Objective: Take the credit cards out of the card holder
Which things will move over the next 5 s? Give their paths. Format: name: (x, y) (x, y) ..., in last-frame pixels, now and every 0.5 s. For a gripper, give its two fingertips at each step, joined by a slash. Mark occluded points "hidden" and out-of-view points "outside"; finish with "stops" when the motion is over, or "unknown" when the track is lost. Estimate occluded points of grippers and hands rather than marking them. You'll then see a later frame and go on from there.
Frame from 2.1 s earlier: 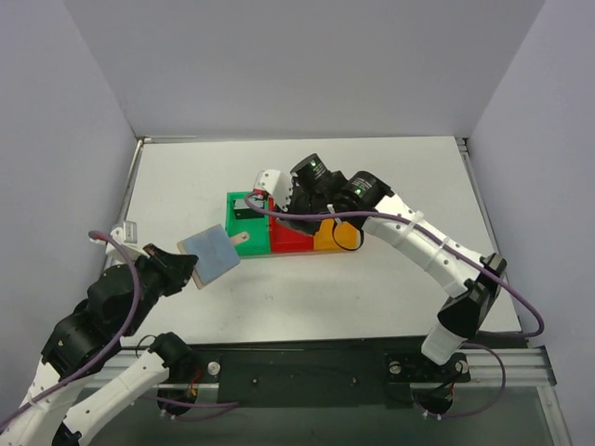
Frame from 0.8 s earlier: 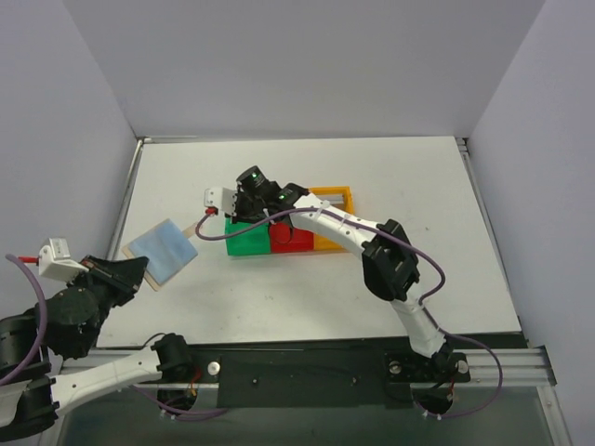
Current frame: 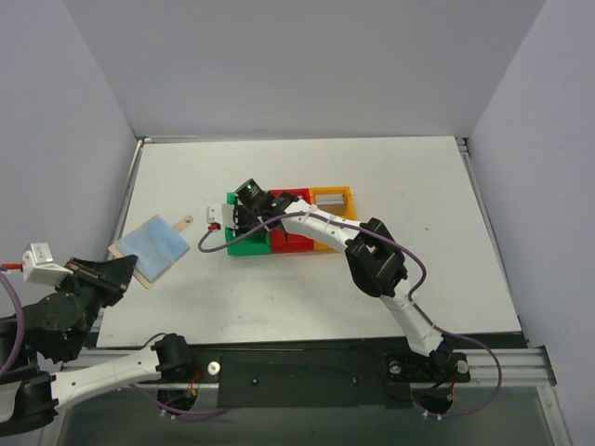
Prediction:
beige card holder with blue sleeves: (151, 249) (152, 249) (153, 249) (153, 249) (181, 246) (239, 237) (286, 227) (311, 221) (318, 228) stops
robot's left gripper: (131, 257)/(133, 255) (133, 256)/(135, 254) (134, 256)/(135, 254) (134, 256)/(136, 254) (154, 253)/(156, 252) (219, 241)/(221, 241) (276, 226)/(278, 227) (286, 219)/(287, 219) (291, 226)/(291, 227) stops
robot's right gripper: (248, 227)/(248, 225) (250, 226)/(249, 223) (252, 226)/(251, 221) (249, 222)/(249, 217) (251, 175)/(256, 161) (320, 174)/(339, 169) (336, 212)/(352, 202) (341, 232)/(359, 220) (340, 230)/(359, 220) (339, 230)/(359, 221) (330, 227)/(335, 223)

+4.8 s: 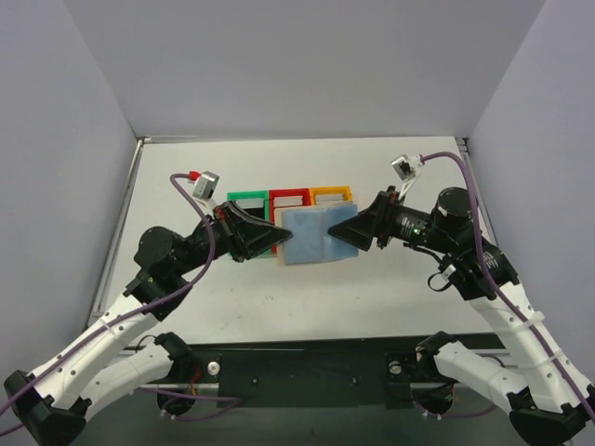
robot's left gripper: (291, 229)/(291, 230) (291, 226)/(291, 227) (288, 229)/(288, 230) (285, 228)/(285, 229) (290, 227)/(290, 228) (290, 227)/(290, 227) (289, 227)/(289, 228) (287, 227)/(288, 229) (288, 227)/(288, 229) (290, 228)/(290, 228) (282, 214)/(282, 214)

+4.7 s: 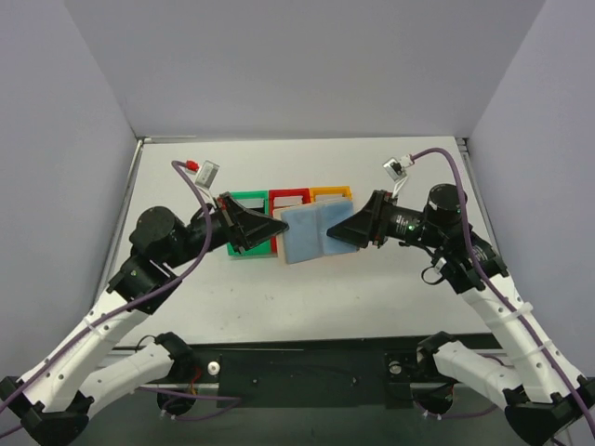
robot's left gripper: (286, 222)/(286, 222) (288, 221)/(288, 221) (301, 225)/(301, 225) (297, 224)/(297, 224) (294, 224)/(294, 224) (298, 224)/(298, 224) (297, 223)/(297, 223) (294, 222)/(294, 222) (296, 223)/(296, 223) (295, 224)/(295, 224) (286, 224)/(286, 224)
robot's right gripper: (329, 230)/(336, 227) (329, 234)/(345, 223) (304, 243)/(326, 230) (316, 235)/(331, 226) (335, 231)/(357, 220) (307, 249)/(327, 232) (292, 255)/(309, 237) (302, 241)/(322, 227) (302, 241)/(324, 227) (307, 236)/(321, 228) (325, 230)/(339, 223)

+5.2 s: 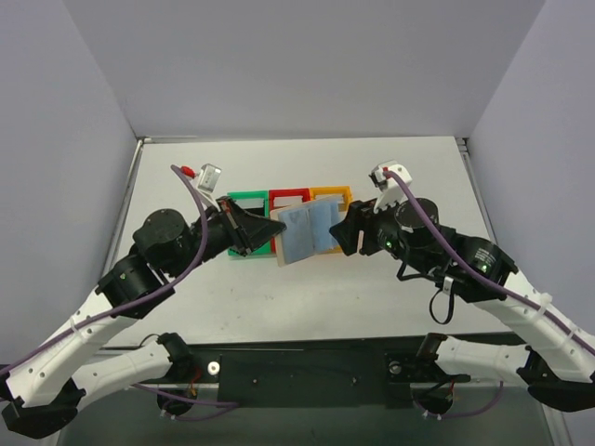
beige card holder with blue sleeves: (308, 230) (306, 229) (311, 232) (313, 231) (314, 231) (315, 232) (313, 231) (316, 228) (320, 227) stops
robot's right gripper: (333, 228)/(353, 220) (328, 240)/(348, 225) (293, 246)/(317, 229) (302, 238)/(317, 228) (316, 230)/(327, 223) (323, 228)/(351, 215) (334, 220)/(358, 212) (332, 212)/(340, 210) stops

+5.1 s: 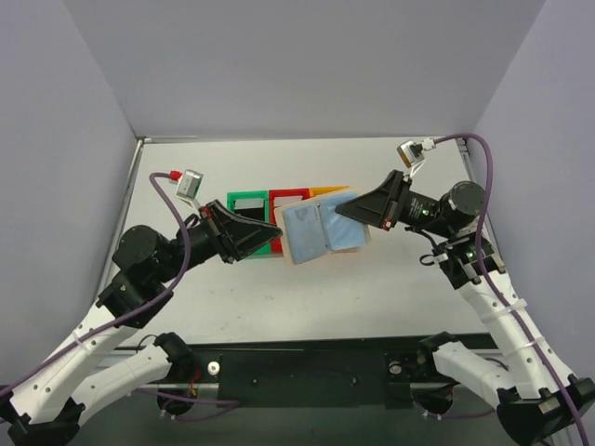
beige card holder with blue sleeves: (323, 227) (323, 227) (323, 228) (323, 229) (323, 229) (323, 229) (321, 230) (317, 230) (312, 230) (313, 234) (314, 236)
robot's right gripper: (337, 207)/(337, 207) (337, 207)/(337, 207) (339, 209)/(339, 209) (339, 209)/(339, 209) (339, 209)/(339, 209) (339, 209)/(339, 209) (341, 215)/(347, 211) (329, 232)/(335, 226) (328, 230)/(329, 229) (333, 227)/(335, 226) (326, 236)/(329, 235)

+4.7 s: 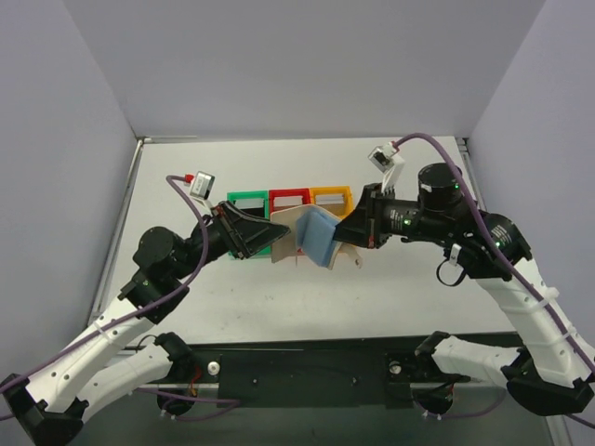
beige card holder with blue sleeves: (313, 235) (314, 237) (312, 238) (308, 238) (305, 236) (301, 233) stops
robot's left gripper: (286, 224)/(288, 226) (289, 225)/(292, 228) (295, 236)/(301, 239) (287, 237)/(292, 241) (285, 239)/(289, 244) (283, 243)/(284, 244) (282, 240)/(285, 243) (276, 238)/(279, 243) (269, 234)/(271, 240) stops
robot's right gripper: (329, 233)/(331, 232) (325, 235)/(328, 234) (317, 234)/(319, 233) (314, 234)/(316, 234) (314, 230)/(315, 230) (313, 227)/(315, 227) (314, 227)/(315, 227) (317, 227)/(318, 228) (317, 229)/(318, 230) (317, 230)/(318, 230) (315, 236)/(319, 236)

